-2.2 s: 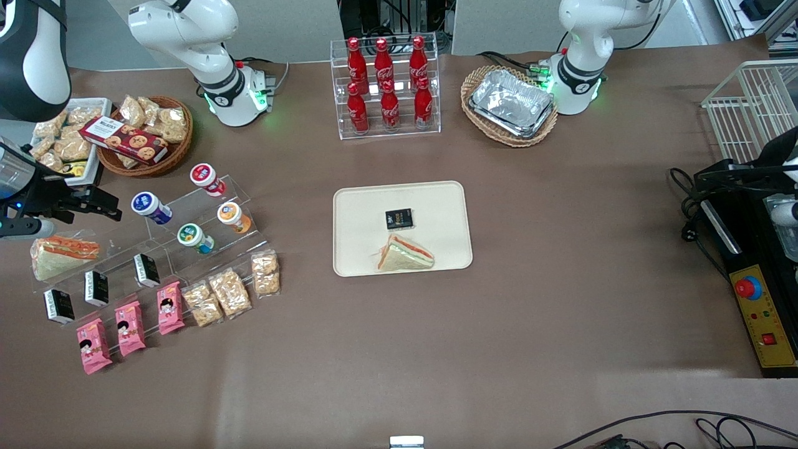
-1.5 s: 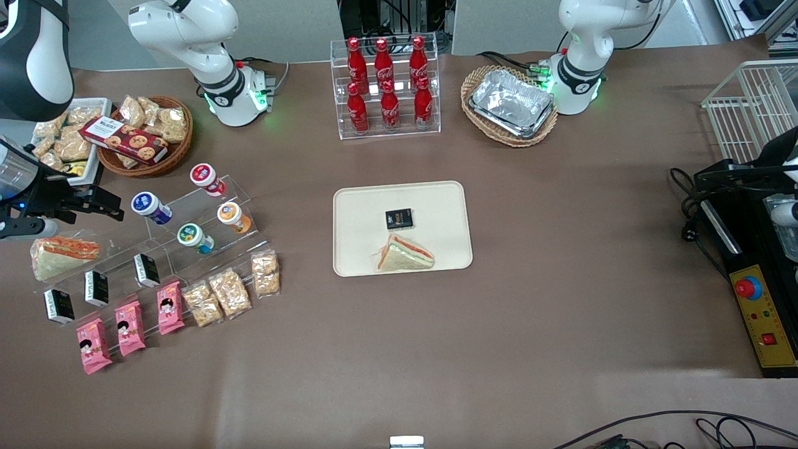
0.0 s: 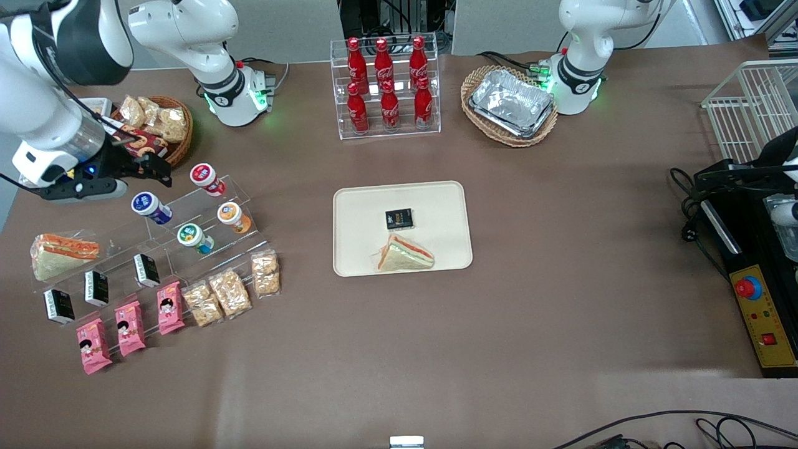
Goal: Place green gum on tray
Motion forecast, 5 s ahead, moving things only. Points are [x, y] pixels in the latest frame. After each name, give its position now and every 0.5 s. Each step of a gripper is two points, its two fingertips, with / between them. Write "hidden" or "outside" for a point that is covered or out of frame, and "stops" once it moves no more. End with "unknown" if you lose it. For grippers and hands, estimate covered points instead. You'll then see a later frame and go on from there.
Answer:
green gum bottle: [196, 238] [196, 238] [196, 238] [196, 238] [197, 239] [198, 239] [198, 239] [193, 237] [172, 218] [189, 186] [272, 173]
gripper: [129, 189]/[169, 184] [154, 218]/[191, 213] [173, 230]/[207, 226] [176, 231]/[210, 227] [178, 234]/[211, 230] [183, 235]/[208, 232] [185, 236]/[206, 233] [182, 237]/[203, 234] [153, 211]/[176, 208] [156, 178]/[182, 176] [262, 153]/[287, 155]

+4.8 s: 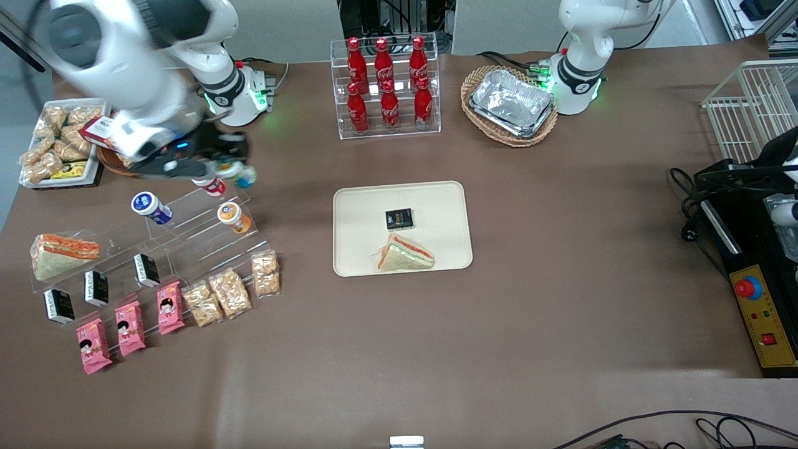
green gum bottle: [236, 173] [315, 174] [355, 195] stops
gripper: [216, 161]/[242, 161] [304, 161]/[327, 165] [344, 187]/[364, 191] [349, 192]/[368, 195] [351, 195]/[369, 198] [350, 195]/[368, 199] [345, 195]/[370, 201] [342, 195]/[371, 202] [311, 191]/[344, 200] [211, 185]/[252, 191] [108, 186]/[150, 184]

